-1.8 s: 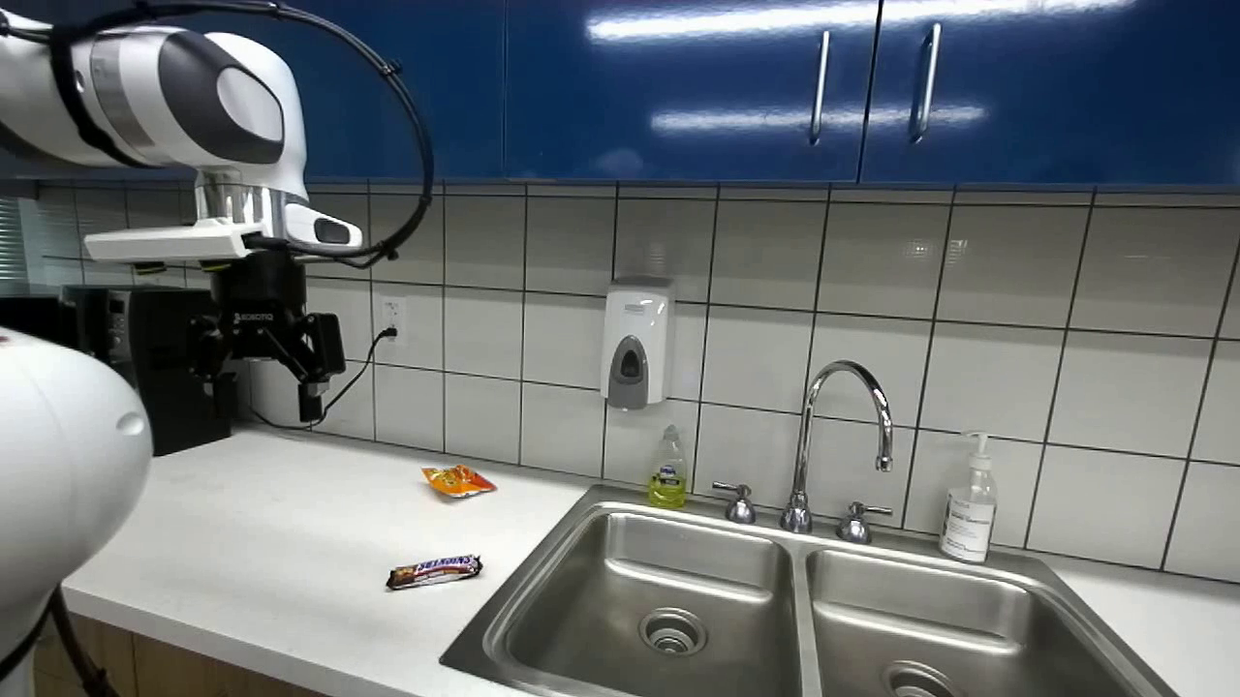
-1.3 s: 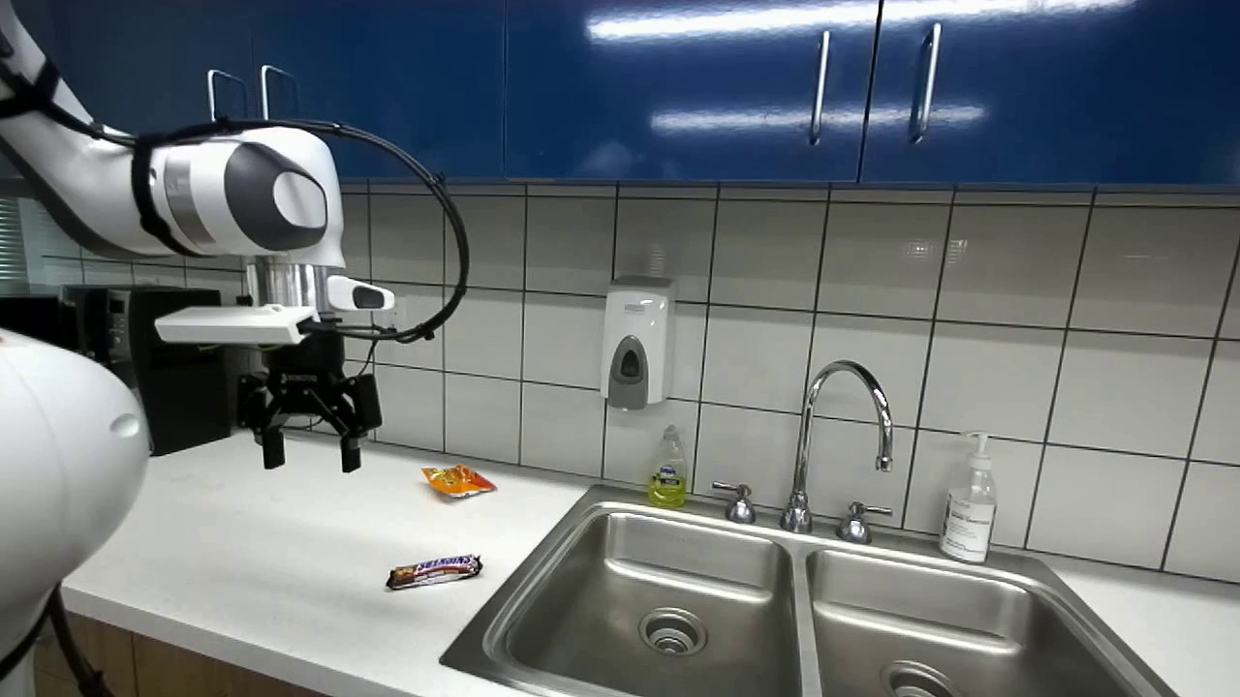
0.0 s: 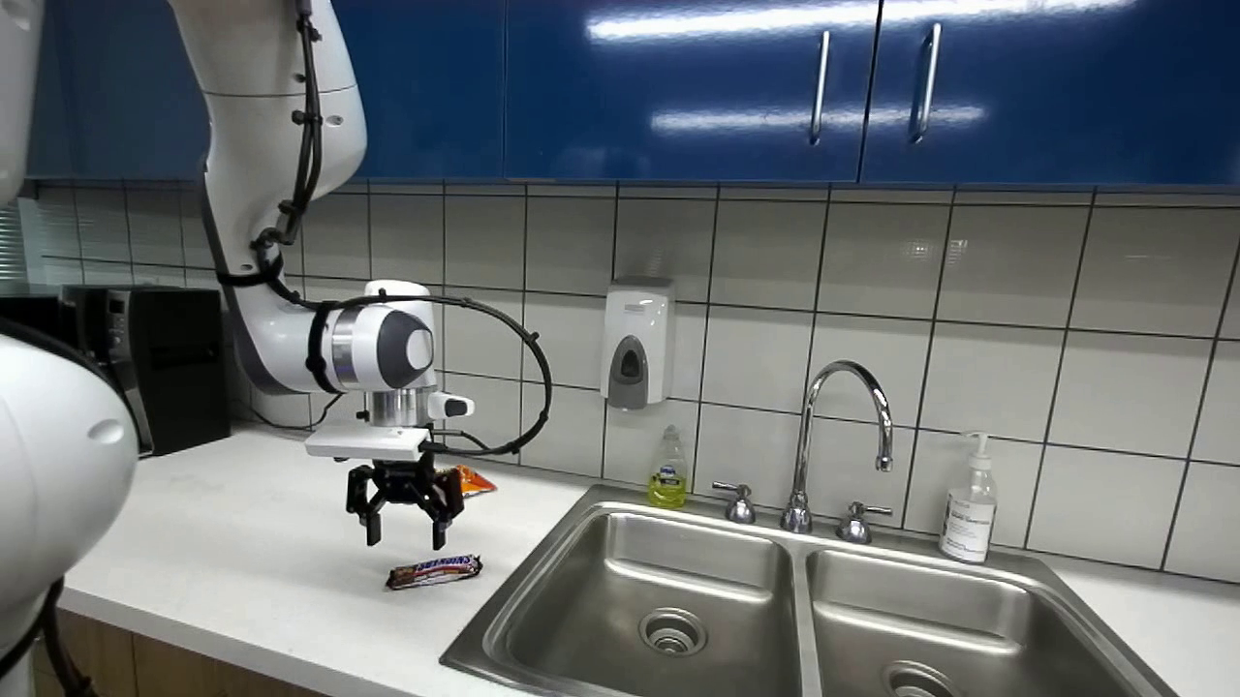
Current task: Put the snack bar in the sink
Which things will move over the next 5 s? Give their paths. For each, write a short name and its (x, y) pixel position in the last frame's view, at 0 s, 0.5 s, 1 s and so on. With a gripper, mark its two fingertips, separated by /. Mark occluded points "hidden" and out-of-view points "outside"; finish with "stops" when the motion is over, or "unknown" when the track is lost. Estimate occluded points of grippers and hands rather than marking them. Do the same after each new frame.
gripper: (437, 546)/(375, 544) (442, 547)/(382, 544) (437, 551)/(383, 542) (434, 554)/(398, 538) (425, 555)/(404, 534) (423, 558)/(412, 534) (436, 569)/(429, 543) (447, 578)/(441, 551) (452, 583)/(447, 562) (452, 581)/(450, 574) (452, 579)/(450, 573)

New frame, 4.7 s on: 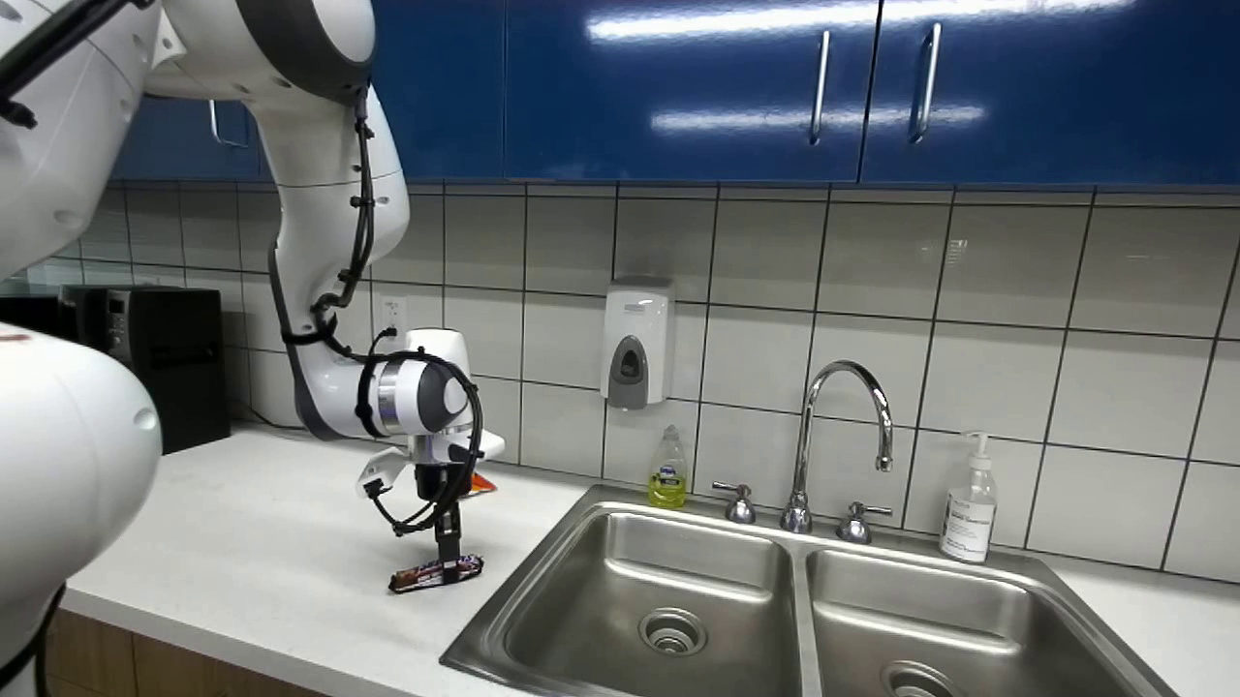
brown wrapped snack bar: (436, 573) (436, 567) (433, 535) (440, 525) (479, 527) (524, 536) (566, 559) (582, 602) (599, 627) (613, 646) (624, 668)
gripper: (451, 580)/(450, 574) (452, 574)/(450, 568) (445, 538)/(442, 534) (456, 528)/(448, 525) (492, 528)/(482, 525) (539, 539)/(528, 536) (584, 559)/(573, 555) (598, 603)/(586, 599) (613, 629)/(602, 624) (626, 647)/(615, 643) (634, 672)/(623, 668)

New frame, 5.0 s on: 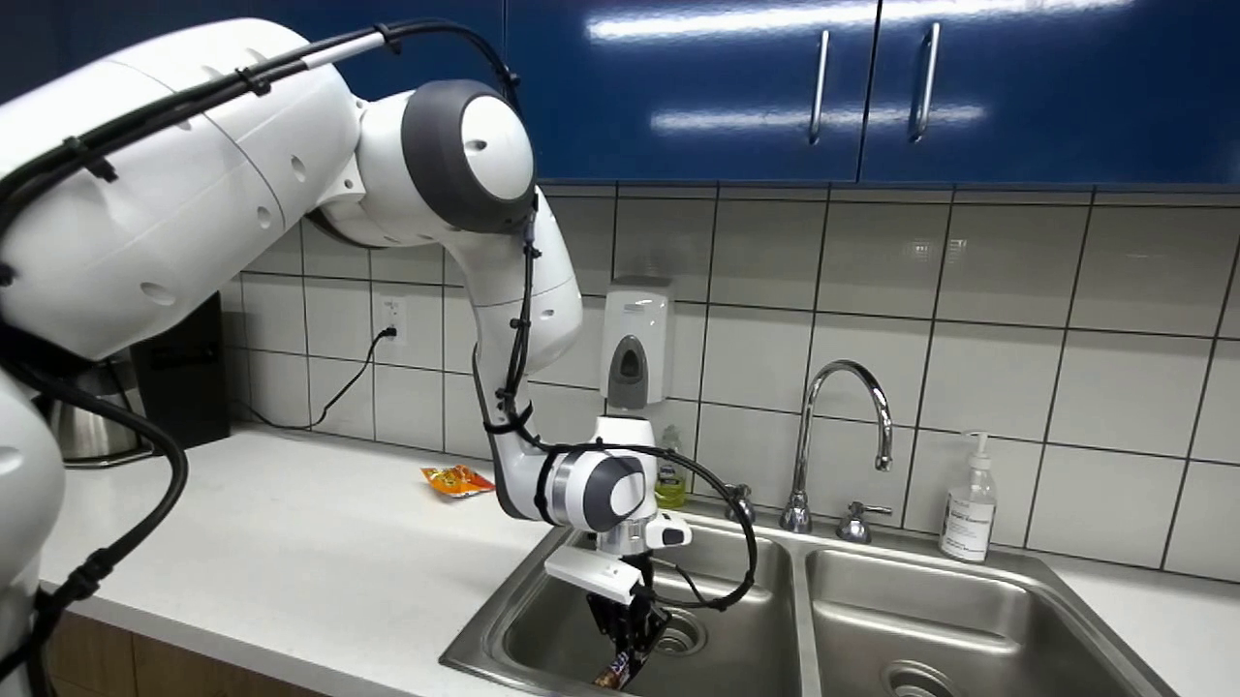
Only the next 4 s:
gripper: (634, 672)/(623, 668) (642, 685)/(631, 680) (646, 685)/(635, 681) (663, 681)/(624, 666) (674, 657)/(624, 639) (670, 617)/(622, 602) (643, 600)/(594, 584) (592, 602)/(538, 586) (544, 580)/(484, 566)

